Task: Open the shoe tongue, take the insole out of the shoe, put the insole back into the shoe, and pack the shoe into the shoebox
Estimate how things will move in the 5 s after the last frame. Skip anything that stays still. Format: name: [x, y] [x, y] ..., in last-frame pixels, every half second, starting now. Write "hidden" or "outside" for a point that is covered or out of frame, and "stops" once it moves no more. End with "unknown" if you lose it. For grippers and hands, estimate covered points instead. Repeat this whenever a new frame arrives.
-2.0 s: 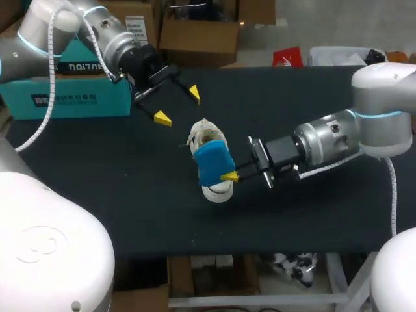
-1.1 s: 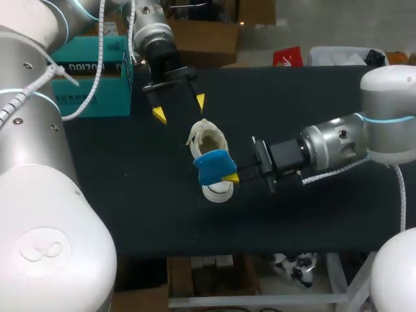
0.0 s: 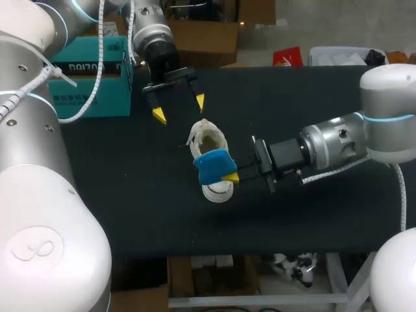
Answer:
robot's left gripper: [183, 110] [179, 112] [170, 132] [180, 156] [183, 162] [192, 162] [202, 162] [205, 165] [202, 161] [205, 159] [206, 157]
robot's right gripper: [227, 177] [225, 175] [221, 175] [221, 174] [222, 173] [223, 170] [223, 171] [227, 170] [232, 169] [230, 164] [230, 166]

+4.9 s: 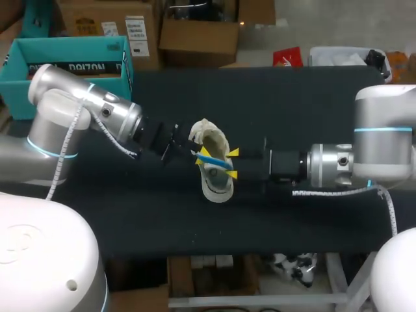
robot's right gripper: [230, 166] [227, 164] [226, 166] [226, 166] [228, 168] [222, 169] [222, 166] [222, 165] [224, 167] [224, 172] [226, 171]

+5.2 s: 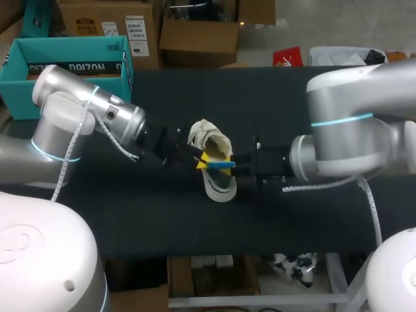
robot's left gripper: [207, 162] [206, 160] [210, 163] [209, 165] [208, 162] [209, 161] [206, 163] [194, 157] [181, 152] [164, 141] [164, 135]
robot's right gripper: [226, 169] [224, 168] [224, 169] [225, 174] [225, 170] [224, 169] [228, 174] [225, 179] [221, 174] [220, 179] [222, 183]

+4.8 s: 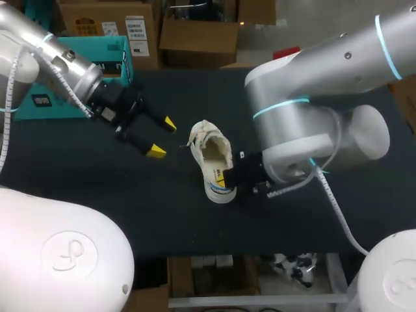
robot's left gripper: [165, 137] [160, 139] [158, 142] [157, 142] [158, 143] [159, 141] [158, 143] [158, 145] [157, 151] [168, 161] [179, 170]
robot's right gripper: [223, 183] [220, 178] [218, 181] [219, 187] [220, 187] [227, 179] [238, 173] [256, 163] [266, 153] [275, 146] [291, 145]

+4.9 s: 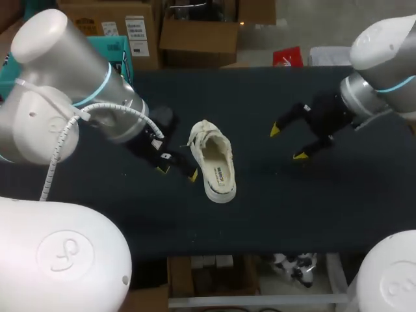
black and white sneaker: [214, 161] [214, 161] [214, 161] [214, 161] [214, 161] [214, 161] [211, 157] [204, 145] [186, 120] [152, 87] [80, 42]
blue and white insole: [214, 164] [214, 164] [214, 164] [214, 164] [214, 164] [214, 164] [212, 161] [204, 151] [183, 126] [164, 104] hidden
robot's left gripper: [178, 169] [187, 167] [198, 157] [207, 154] [203, 153] [194, 152] [198, 149] [191, 134] [180, 119] [135, 67] [56, 8]
robot's right gripper: [287, 145] [297, 147] [300, 152] [308, 157] [309, 157] [310, 158] [312, 160] [316, 162] [324, 153] [328, 159] [329, 160]

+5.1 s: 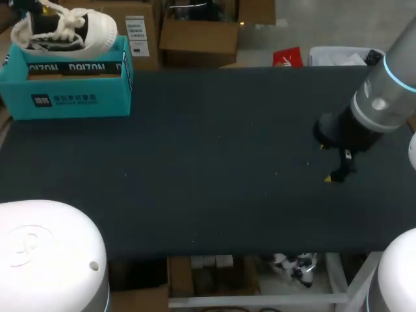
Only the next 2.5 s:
black and white sneaker: [66, 33] [52, 38] [63, 53] [72, 66] [77, 76] [77, 76]
robot's left gripper: [47, 7] [34, 15] [47, 33] [58, 50] [66, 55] [61, 47]

